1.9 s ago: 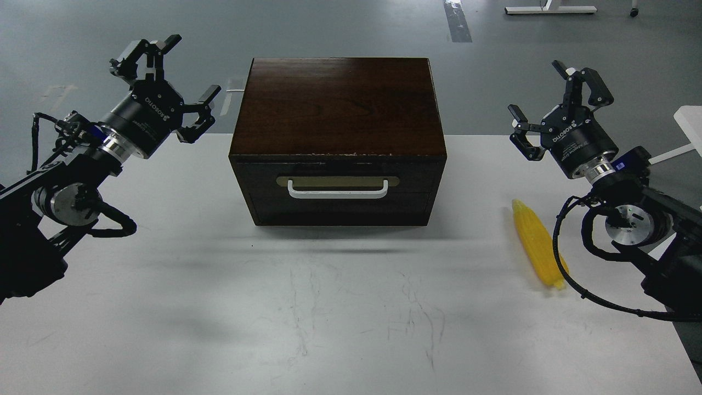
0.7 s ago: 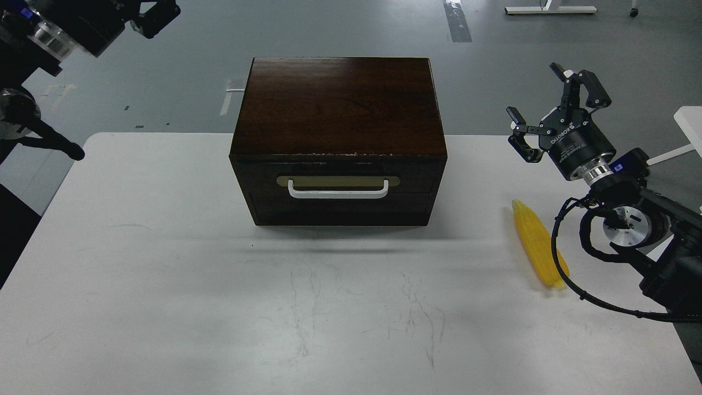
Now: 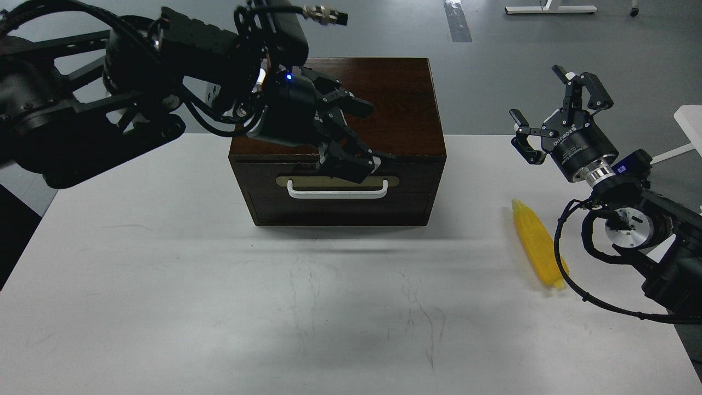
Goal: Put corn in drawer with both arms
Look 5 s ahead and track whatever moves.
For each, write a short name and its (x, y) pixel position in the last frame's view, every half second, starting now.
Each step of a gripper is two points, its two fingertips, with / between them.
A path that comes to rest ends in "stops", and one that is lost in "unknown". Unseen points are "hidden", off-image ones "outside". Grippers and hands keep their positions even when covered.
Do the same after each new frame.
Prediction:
dark wooden drawer with white handle: (338, 180) (338, 180) (338, 180) (338, 180) (338, 180) (338, 180) (338, 181) (338, 184) (338, 187) (338, 193) (338, 197)
robot's left gripper: (393, 166)/(373, 119) (365, 228)/(361, 175) (350, 230)/(351, 179) (338, 232)/(339, 183) (333, 233)/(333, 184) (330, 239)/(330, 190) (335, 241)/(335, 193) (333, 249)/(336, 199) (336, 267)/(345, 215) (332, 280)/(343, 228) (333, 295)/(347, 241)

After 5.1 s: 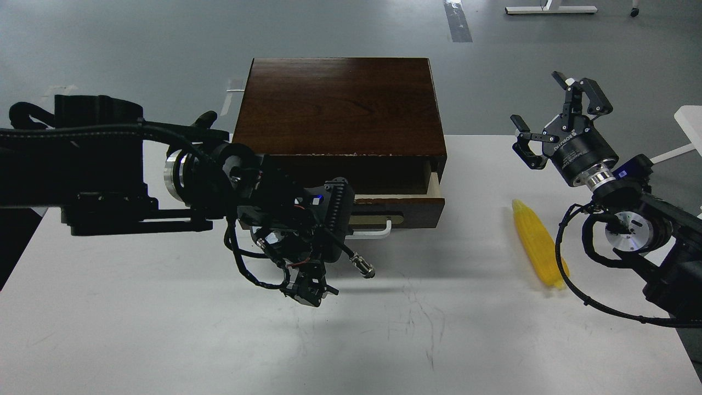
yellow corn cob: (541, 244) (541, 244) (541, 244) (541, 244) (541, 244) (541, 244) (541, 244) (541, 244) (541, 244) (539, 232) (533, 156)
robot's left gripper: (334, 296)/(348, 242) (329, 301)/(344, 246) (398, 219)/(375, 182) outside/(275, 46) (168, 11)/(203, 63) (156, 28)/(194, 75) (164, 26)/(201, 74) (167, 28)/(204, 75) stops
robot's right gripper: (557, 76)/(518, 116) (559, 75)/(519, 114) (558, 75)/(518, 114) (554, 78)/(516, 117) (530, 65)/(505, 108) (545, 67)/(536, 109) (526, 192)/(558, 195) (536, 230)/(570, 223) (527, 244)/(558, 236) (540, 246)/(540, 246) (535, 168)/(535, 168)

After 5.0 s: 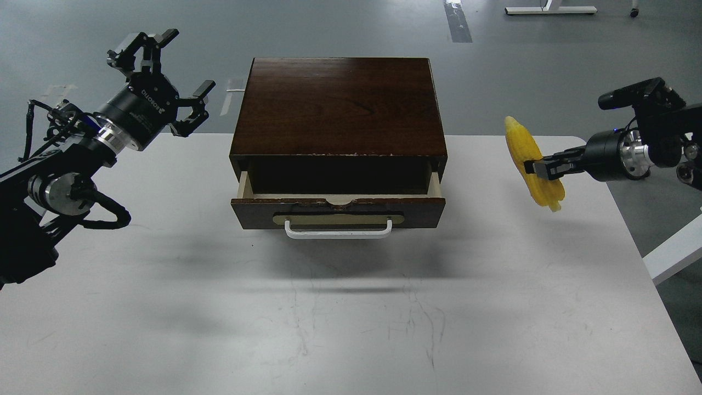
yellow corn cob: (534, 163) (446, 111) (344, 131) (311, 155) (327, 173) (330, 179) (330, 179) (330, 179) (330, 179) (320, 166) (313, 155)
robot's left gripper: (169, 28)/(206, 75) (163, 24)/(200, 71) (154, 20)/(192, 68) (147, 18)/(187, 66) (141, 15)/(181, 64) stops
robot's right gripper: (535, 173)/(535, 173) (427, 55)/(427, 55) (331, 116)/(331, 116) (327, 156)/(327, 156) (343, 180)/(340, 166) (345, 189)/(342, 169) (346, 191)/(342, 167) (347, 193)/(342, 165) (348, 196)/(342, 164) (347, 196)/(342, 164) (337, 190)/(335, 151)

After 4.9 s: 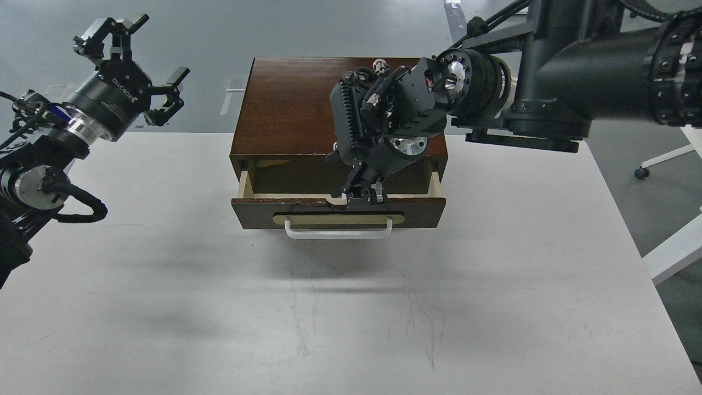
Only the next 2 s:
robot's left gripper: (139, 12)/(180, 61) (140, 14)/(181, 63) (144, 18)/(184, 66) (154, 31)/(192, 78) (166, 45)/(202, 90)
robot's right gripper: (344, 194)/(339, 162) (312, 140)/(336, 96) (383, 14)/(407, 35) (534, 12)/(511, 59) (539, 71)/(511, 112)

